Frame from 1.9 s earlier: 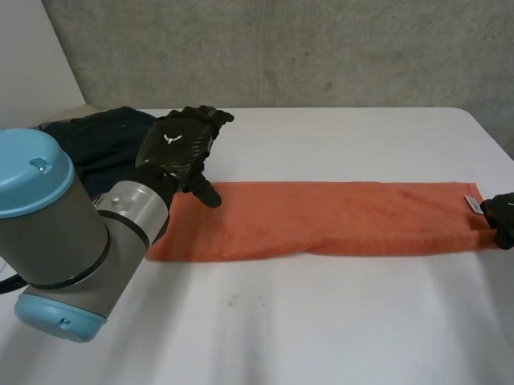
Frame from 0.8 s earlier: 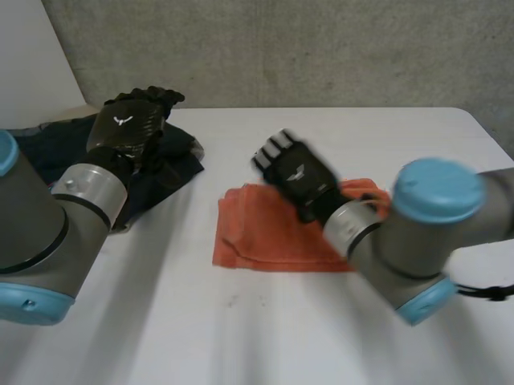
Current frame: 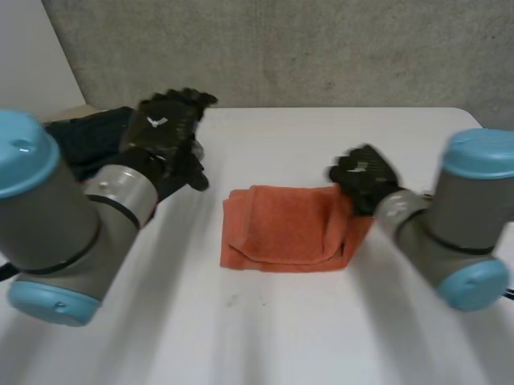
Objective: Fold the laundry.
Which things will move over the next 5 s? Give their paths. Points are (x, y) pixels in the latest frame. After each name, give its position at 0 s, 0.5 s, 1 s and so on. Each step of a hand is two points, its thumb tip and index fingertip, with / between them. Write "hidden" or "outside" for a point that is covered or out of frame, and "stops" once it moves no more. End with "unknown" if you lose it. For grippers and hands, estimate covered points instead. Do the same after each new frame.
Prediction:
orange towel: (293, 228) (275, 228) (277, 227) (272, 226) (277, 219) (286, 210) (386, 173) (475, 159) (489, 163) stops
left robot hand: (203, 186)/(215, 99) (185, 178)/(198, 92) (277, 241)/(284, 170) (245, 257)/(257, 191) (237, 247)/(254, 178) (236, 231)/(258, 157) (234, 210)/(257, 133) (236, 204)/(259, 127) (228, 189)/(245, 111) (124, 165)/(127, 110) (133, 128)/(141, 90)
right robot hand: (350, 202)/(332, 176) (281, 218)/(247, 147) (341, 226)/(333, 162) (317, 241)/(303, 179) (315, 228)/(304, 178) (319, 209)/(314, 172) (411, 171)/(415, 145) (494, 165)/(504, 143) (495, 140)/(493, 84) (409, 220)/(380, 154) (398, 241)/(364, 174)

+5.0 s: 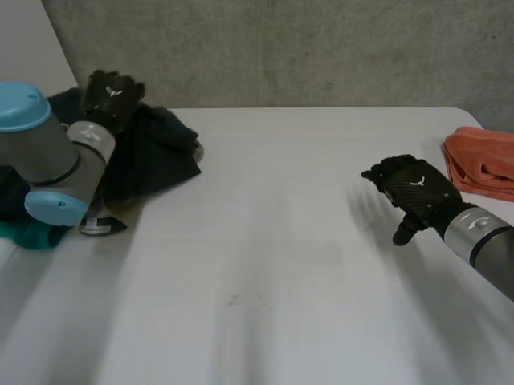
dark navy shorts: (100, 153) (251, 249) (251, 249) (251, 249) (253, 247) (257, 249) (253, 249) (290, 162) (301, 215) (309, 32) (287, 136)
left robot hand: (133, 128)/(141, 90) (293, 225)/(324, 181) (159, 229)/(169, 154) (149, 269)/(154, 241) (143, 210)/(150, 188) (149, 188)/(158, 164) (150, 188)/(163, 161) (135, 155)/(146, 131) (201, 188)/(211, 167) outside (201, 221)/(215, 201)
right robot hand: (398, 241)/(364, 174) (425, 213)/(399, 143) (336, 200)/(285, 136) (300, 237)/(264, 194) (325, 297)/(297, 273) (378, 205)/(318, 141) (266, 220)/(236, 184) (351, 123)/(325, 98) (388, 187)/(369, 168) outside (361, 195)/(344, 172)

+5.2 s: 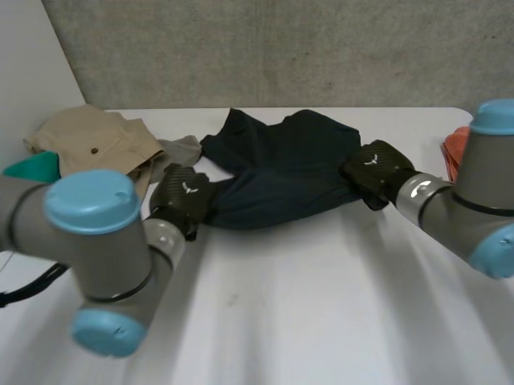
dark navy shorts: (279, 174) (300, 237) (302, 251) (302, 237) (310, 175) (309, 198) (295, 196) (283, 199) (282, 230) (281, 261) (278, 273)
left robot hand: (201, 221)/(215, 201) (189, 292)/(211, 265) (186, 281)/(206, 256) (178, 254)/(195, 228) (146, 163)/(161, 134) (198, 145)/(210, 125) (196, 202)/(209, 181) (195, 249)/(208, 226) (197, 243)/(211, 219) (200, 238)/(214, 213) (185, 230)/(201, 196)
right robot hand: (361, 195)/(344, 172) (413, 262)/(392, 237) (420, 289)/(397, 259) (426, 276)/(400, 246) (479, 141)/(457, 111) (418, 149)/(398, 128) (397, 186)/(377, 163) (381, 221)/(362, 197) (393, 251)/(373, 227) (404, 280)/(384, 256) (407, 283)/(385, 258)

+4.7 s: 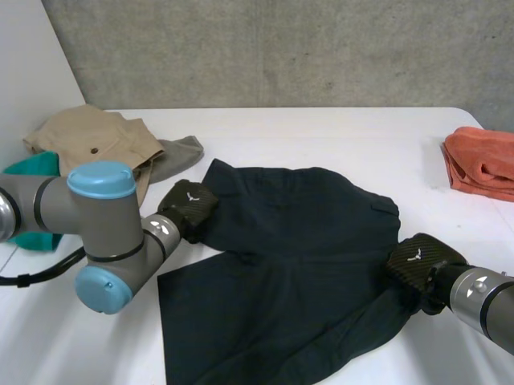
dark navy shorts: (281, 275) (276, 271) (281, 253) (283, 249) (281, 251) (279, 253) (301, 209) (296, 209) (292, 211) (292, 213) (302, 217)
left robot hand: (201, 235)/(215, 210) (172, 226)/(190, 185) (171, 343)/(186, 264) (193, 285)/(211, 232) (202, 289)/(219, 250) (206, 306)/(222, 273) (230, 172)/(242, 148) (228, 169)/(243, 118) (224, 189)/(239, 134) (221, 204)/(237, 146) (212, 207)/(230, 140)
right robot hand: (410, 293)/(389, 269) (405, 276)/(382, 249) (407, 242)/(387, 216) (407, 226)/(387, 201) (405, 229)/(385, 203) (404, 231)/(384, 205) (411, 164)/(396, 142) (380, 168)/(368, 118) (382, 201)/(371, 163) (392, 221)/(381, 194) (331, 216)/(315, 202)

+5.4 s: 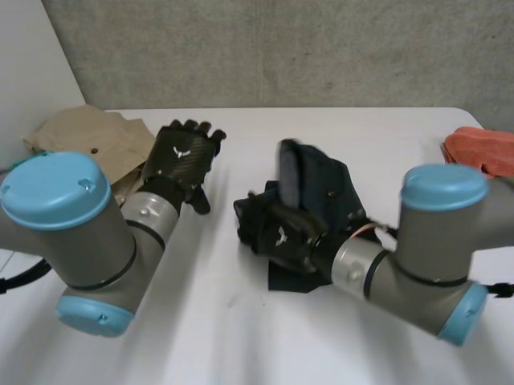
dark navy shorts: (309, 221) (309, 225) (308, 229) (304, 229) (303, 229) (309, 220) (349, 172) (431, 150) (487, 145) (488, 154) (488, 154)
left robot hand: (204, 210)/(222, 135) (248, 225)/(264, 165) (282, 233)/(295, 182) (275, 219)/(294, 151) (278, 221)/(321, 136) (273, 224)/(318, 142) (270, 220)/(311, 137) (272, 220)/(311, 138) (274, 223)/(314, 141) (268, 207)/(305, 120) (146, 143)/(154, 55)
right robot hand: (261, 217)/(240, 215) (313, 225)/(291, 191) (357, 232)/(333, 171) (363, 240)/(333, 176) (351, 283)/(319, 221) (344, 252)/(322, 210) (377, 169)/(360, 137) outside outside outside (486, 136)/(446, 63)

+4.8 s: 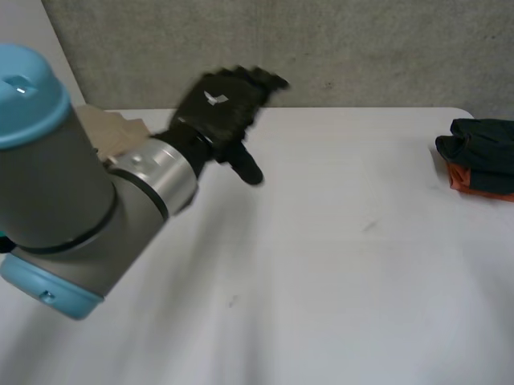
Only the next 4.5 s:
tan shorts: (100, 163) (100, 163) (120, 149) (173, 133) (237, 189) (288, 233) (287, 203) (282, 95) (278, 167) (276, 205)
left robot hand: (257, 179)/(287, 84) (88, 151)/(92, 85) (112, 161)/(126, 125) (173, 115)/(187, 79) (186, 167)/(204, 115) (198, 211)/(217, 152) (205, 220)/(217, 191) outside (205, 253)/(222, 222) (187, 271)/(204, 224)
right robot hand: outside (448, 189)/(406, 118) (402, 250)/(362, 179) (418, 216)/(389, 138) (396, 226)/(369, 152) (372, 234)/(351, 168) (354, 186)/(347, 151) (377, 33)/(372, 26) (366, 175)/(350, 156) (371, 243)/(354, 218)

